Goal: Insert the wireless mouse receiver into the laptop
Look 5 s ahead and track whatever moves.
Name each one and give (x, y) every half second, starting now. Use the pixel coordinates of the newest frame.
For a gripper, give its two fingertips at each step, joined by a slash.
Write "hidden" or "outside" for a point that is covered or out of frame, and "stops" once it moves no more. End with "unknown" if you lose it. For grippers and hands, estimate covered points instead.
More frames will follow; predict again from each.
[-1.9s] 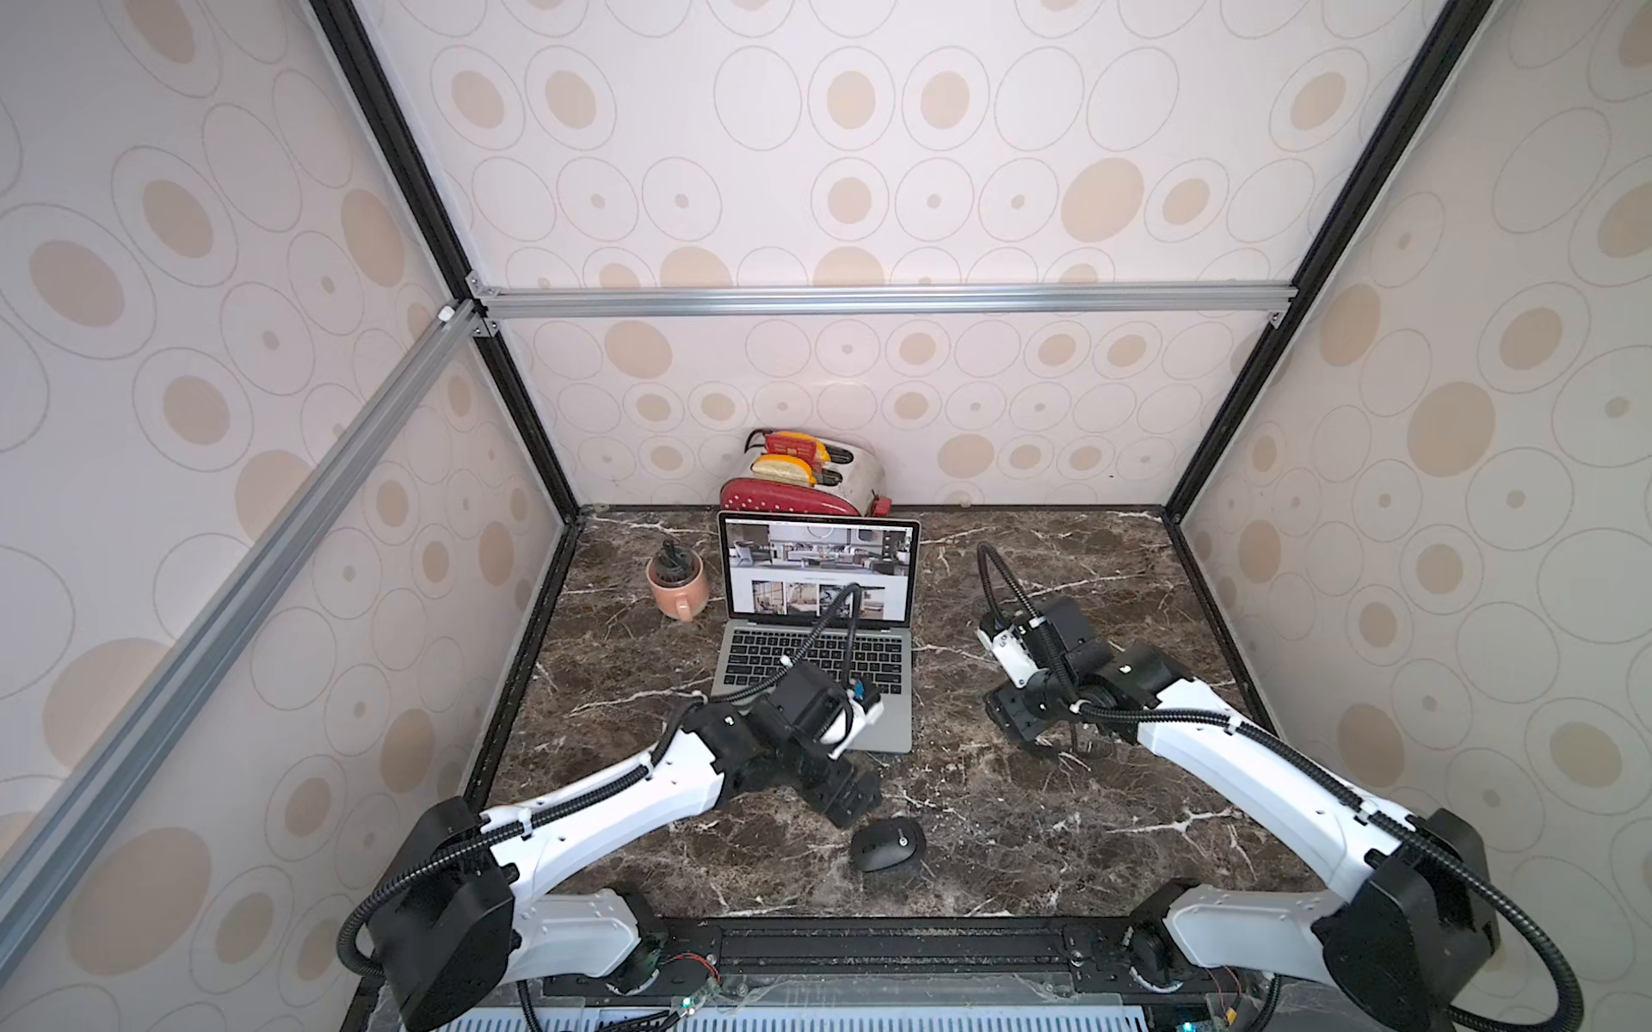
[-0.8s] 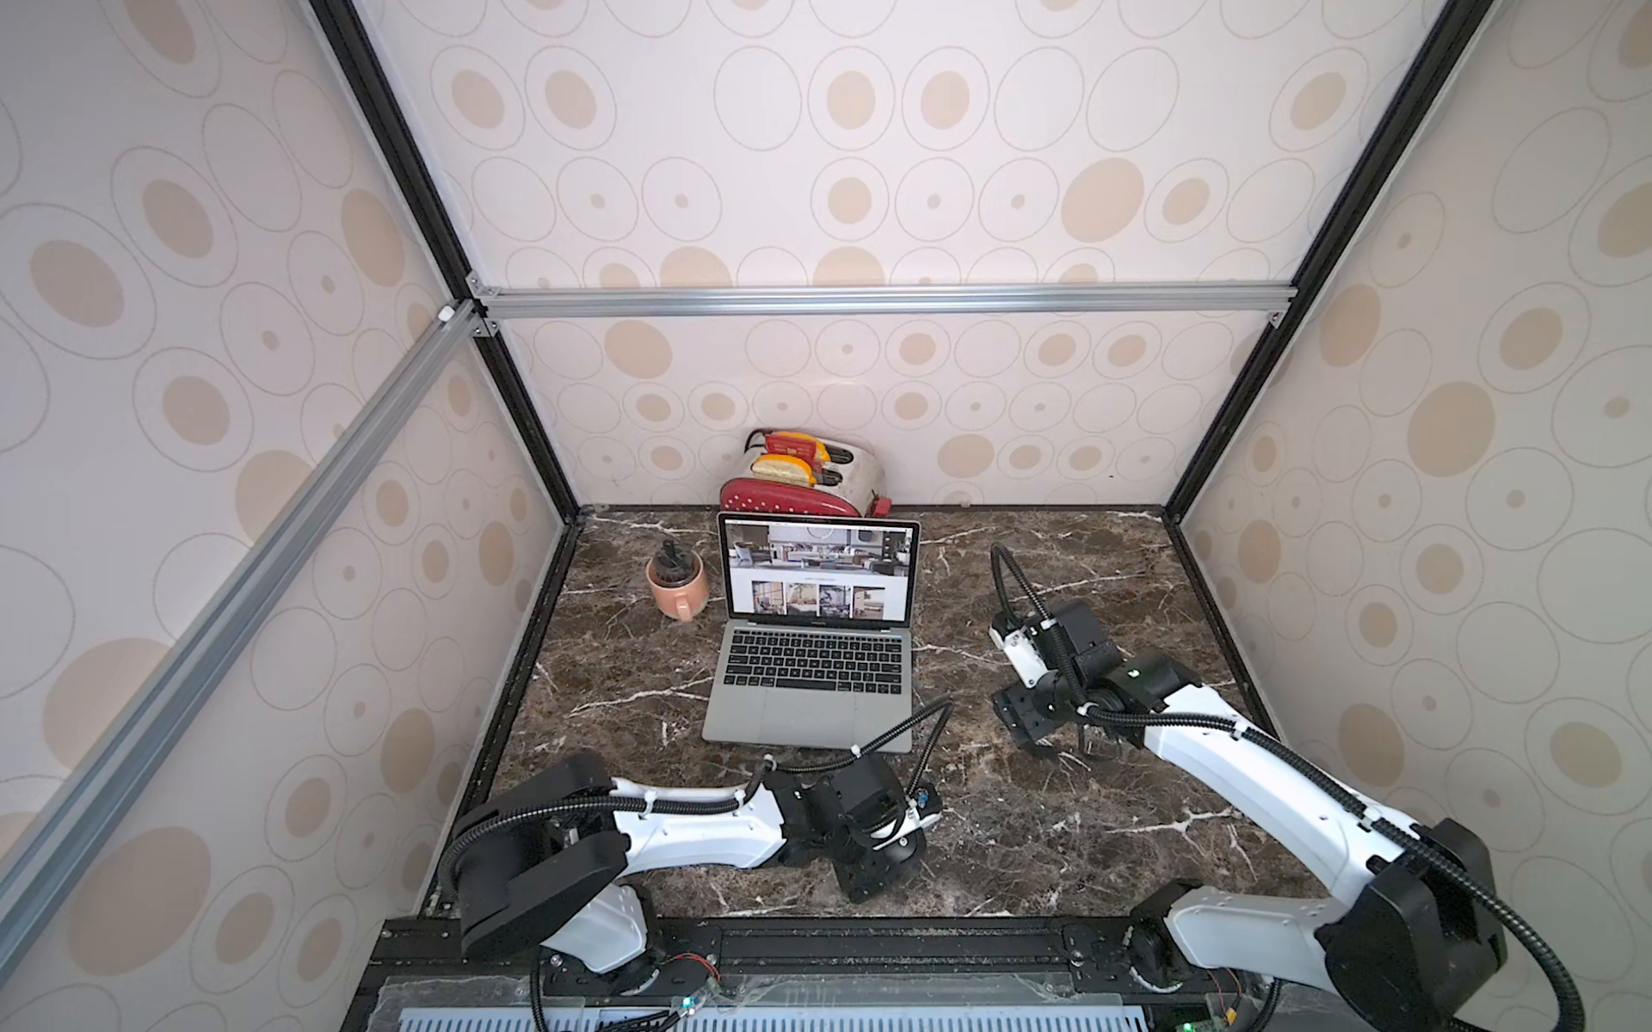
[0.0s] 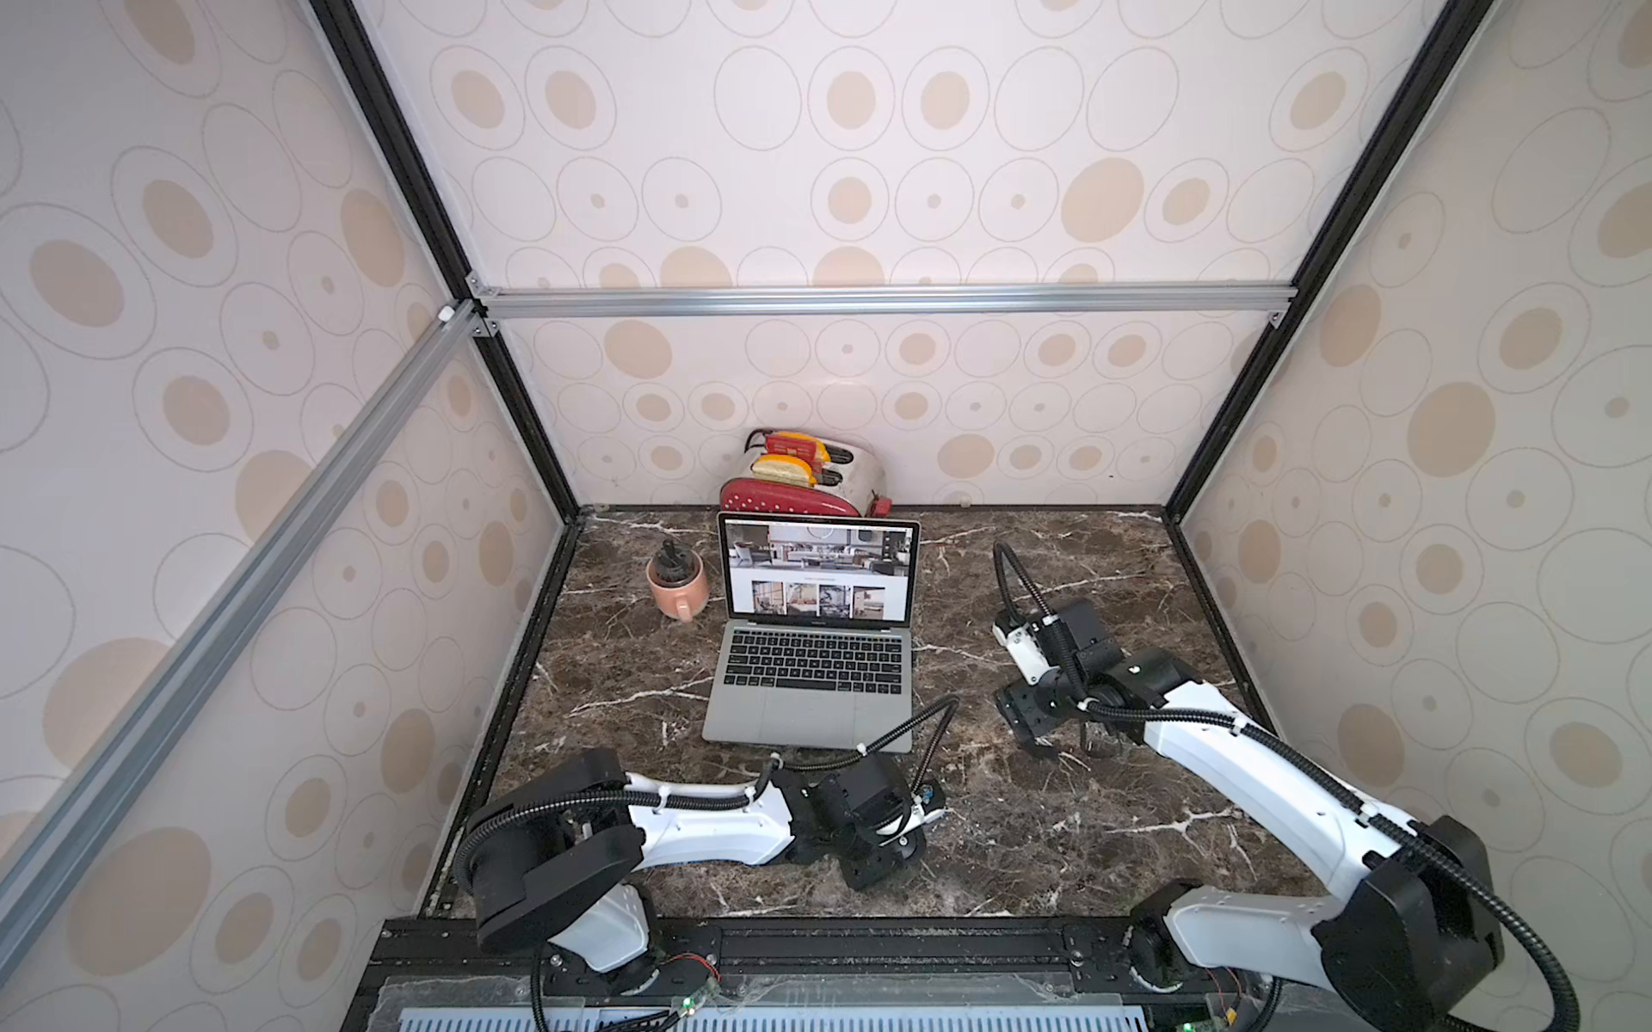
black wireless mouse: (888, 844) (888, 844) (888, 843) (888, 820) (891, 753) (903, 737) (912, 716) (908, 710) (890, 738) (876, 759) (872, 756)
left gripper: (872, 880)/(898, 836) (874, 878)/(895, 833) (875, 875)/(893, 830) (875, 851)/(897, 807) (883, 774)/(896, 738) (898, 754)/(914, 727) (908, 729)/(925, 704) (905, 720)/(920, 696) (884, 749)/(904, 732) (868, 769)/(893, 758) (863, 768)/(889, 758)
right gripper: (999, 707)/(1032, 748) (1001, 707)/(1032, 747) (1001, 707)/(1032, 746) (1003, 705)/(1030, 743) (986, 704)/(1017, 746) (975, 684)/(976, 718) (963, 674)/(952, 698) (955, 681)/(940, 724) (925, 699)/(930, 758) (887, 722)/(910, 768) (873, 733)/(895, 766)

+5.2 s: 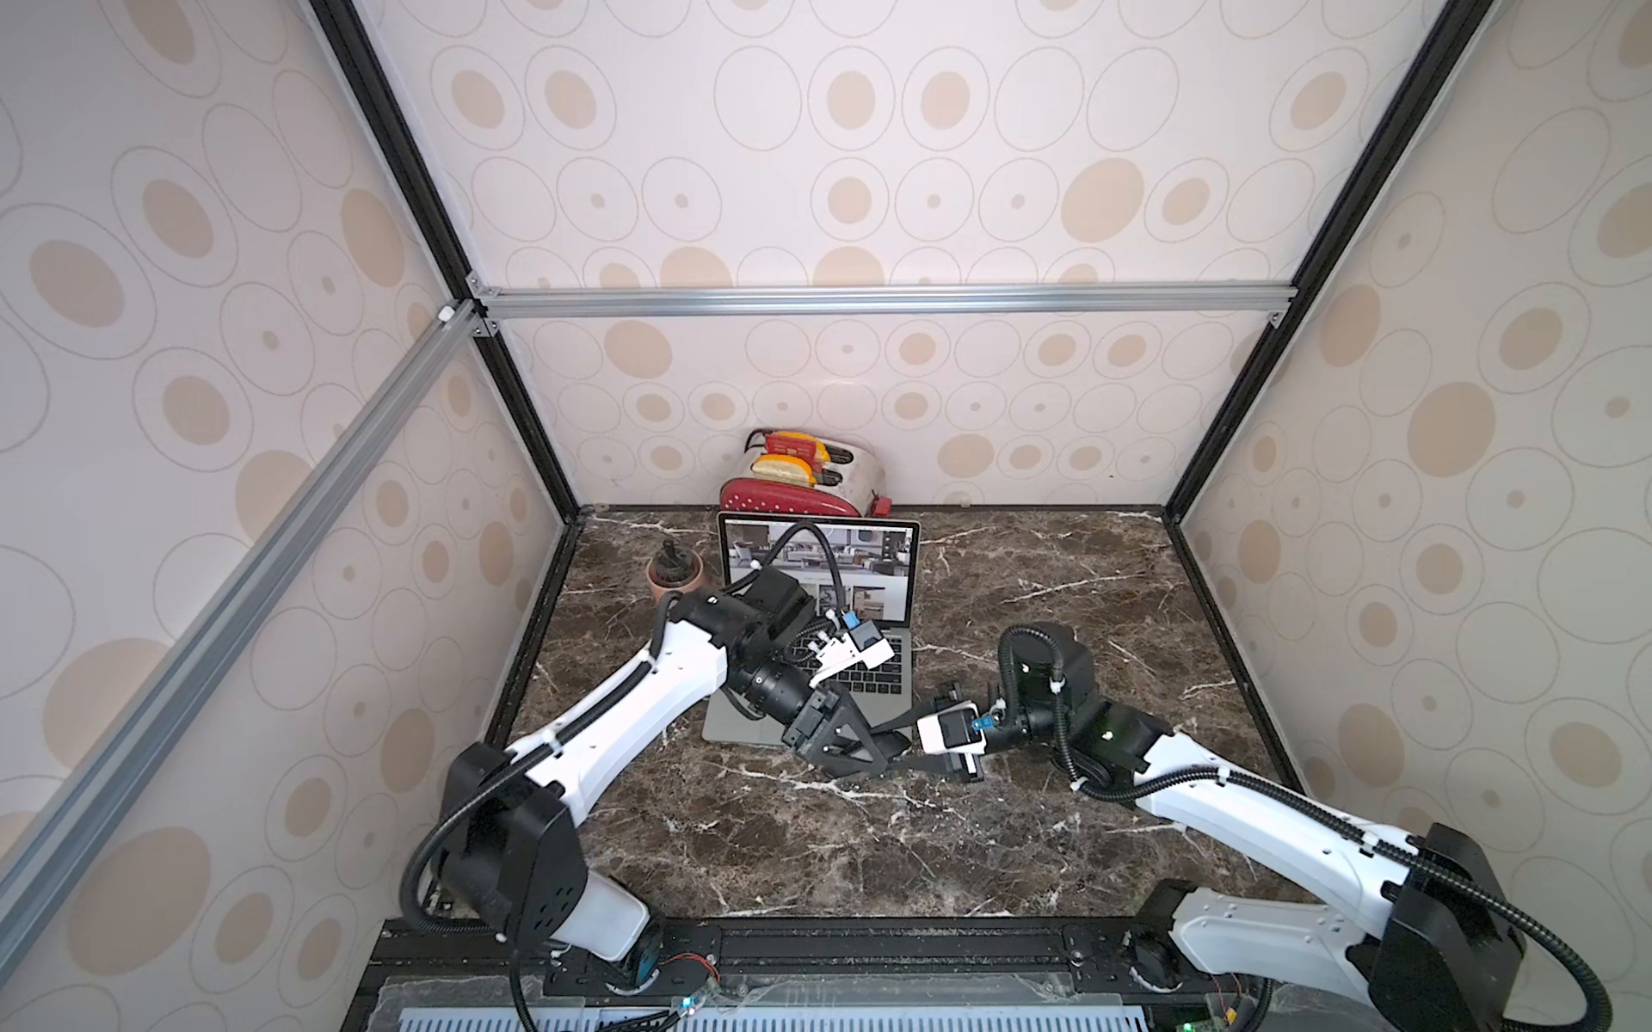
left gripper: (862, 766)/(888, 756) (868, 770)/(882, 747) (873, 774)/(877, 738) (880, 779)/(875, 730) (886, 778)/(880, 725) (888, 761)/(878, 715) stops
right gripper: (872, 733)/(893, 764) (879, 723)/(895, 749) (885, 712)/(897, 734) (891, 704)/(898, 722) (892, 700)/(900, 720) (888, 704)/(896, 722) (885, 709)/(893, 728) (911, 702)/(921, 720) (965, 707)/(979, 724) (1019, 734)/(1031, 753) (1015, 739)/(1037, 753)

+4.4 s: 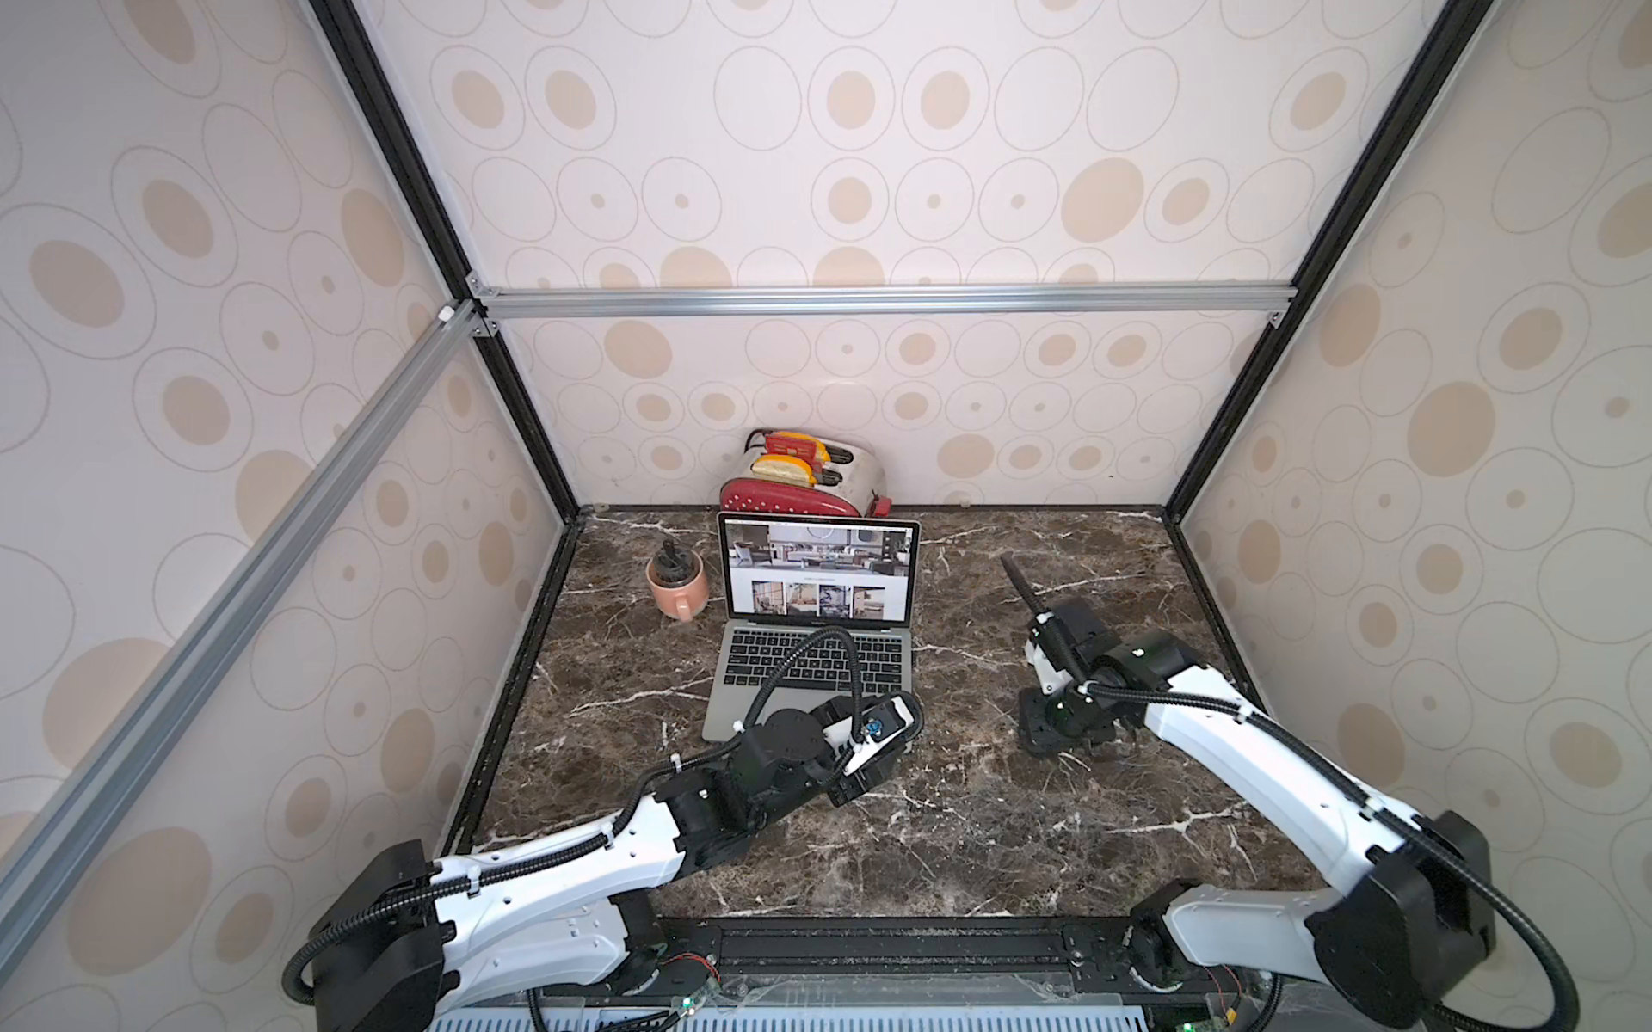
black mouse battery cover: (1038, 748) (1038, 748) (1038, 748) (1038, 748) (1038, 748) (1013, 709) (950, 655) (934, 667) (921, 681) (923, 697) (919, 699)
right gripper: (1020, 733)/(1030, 753) (1016, 738)/(1036, 753) (1012, 743)/(1042, 753) (1011, 746)/(1045, 753) (1022, 746)/(1043, 753) (1006, 700)/(1016, 714) (953, 637)/(955, 648) (941, 650)/(944, 660) (932, 666)/(934, 676) (933, 687)/(936, 695) (927, 691)/(929, 699)

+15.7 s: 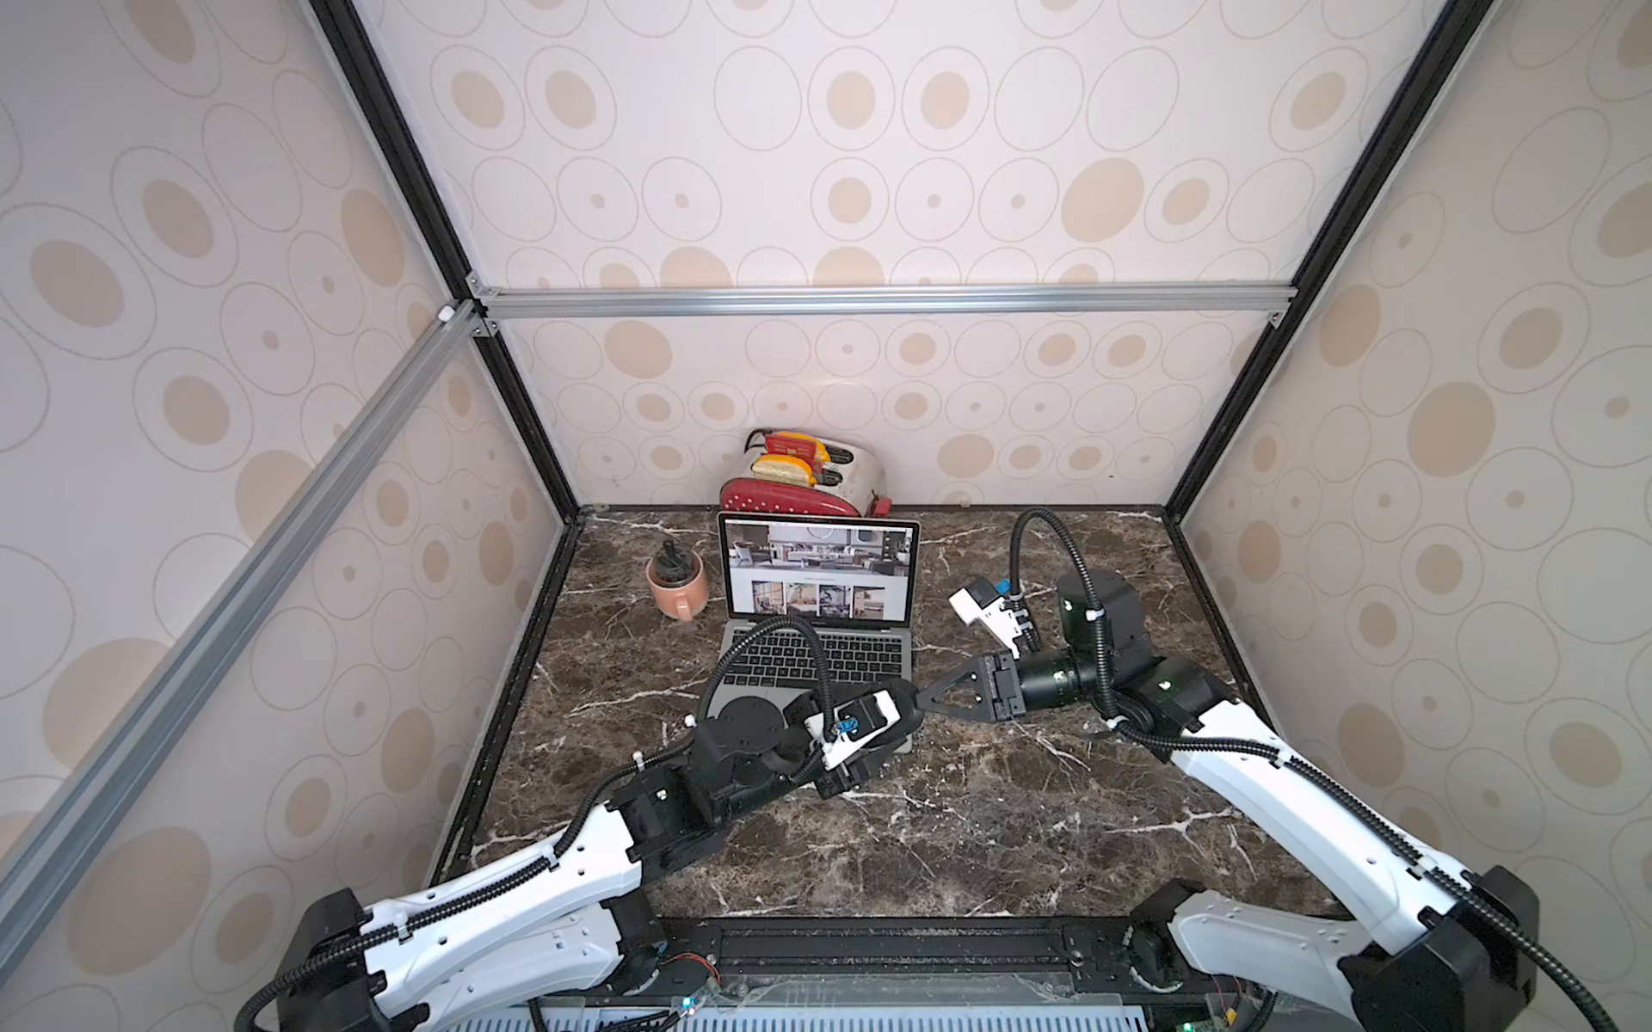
right gripper: (919, 702)/(921, 709) (916, 702)/(919, 709) (911, 709)/(914, 717) (906, 715)/(911, 728) (916, 702)/(920, 713) (898, 703)/(906, 720) (880, 714)/(892, 733) (872, 725)/(885, 743) stops

